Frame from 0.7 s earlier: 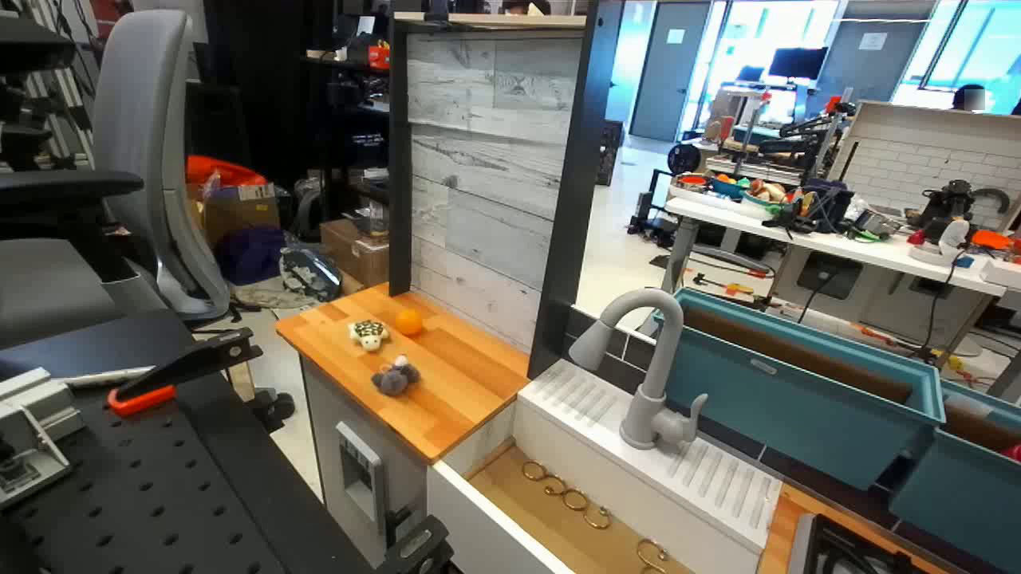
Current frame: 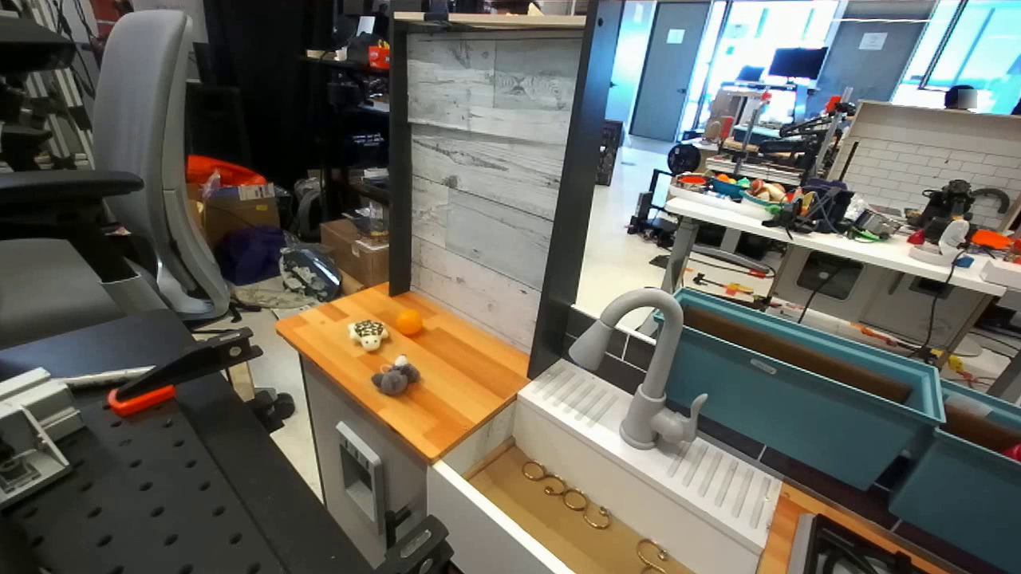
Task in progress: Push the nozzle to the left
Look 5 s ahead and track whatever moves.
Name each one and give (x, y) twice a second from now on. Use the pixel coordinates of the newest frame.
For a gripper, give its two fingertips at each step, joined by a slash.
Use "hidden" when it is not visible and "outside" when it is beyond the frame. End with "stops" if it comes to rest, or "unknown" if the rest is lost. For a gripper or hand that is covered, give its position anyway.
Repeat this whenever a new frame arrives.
gripper: outside outside (444, 110)/(409, 107) (502, 215)/(465, 202) (543, 264)/(506, 246) (572, 293)/(531, 273) (588, 343)/(544, 319) (595, 365)/(549, 340) (607, 358)/(560, 336) (600, 362)/(553, 342) (585, 335)/(541, 316)

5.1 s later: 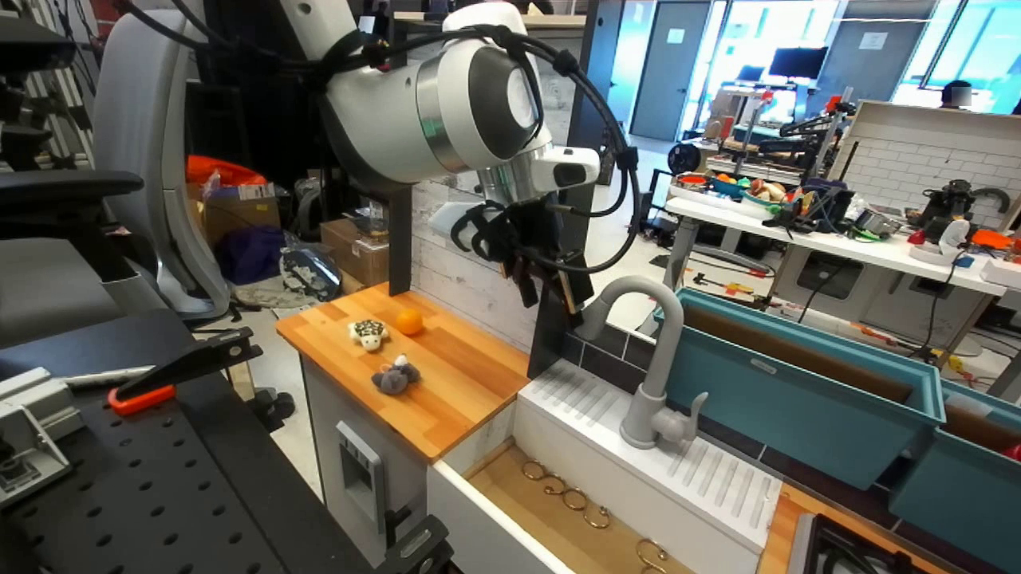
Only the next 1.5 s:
gripper: (574, 327)/(533, 308) (566, 312)/(528, 291) (517, 318)/(473, 298) (495, 314)/(444, 292)

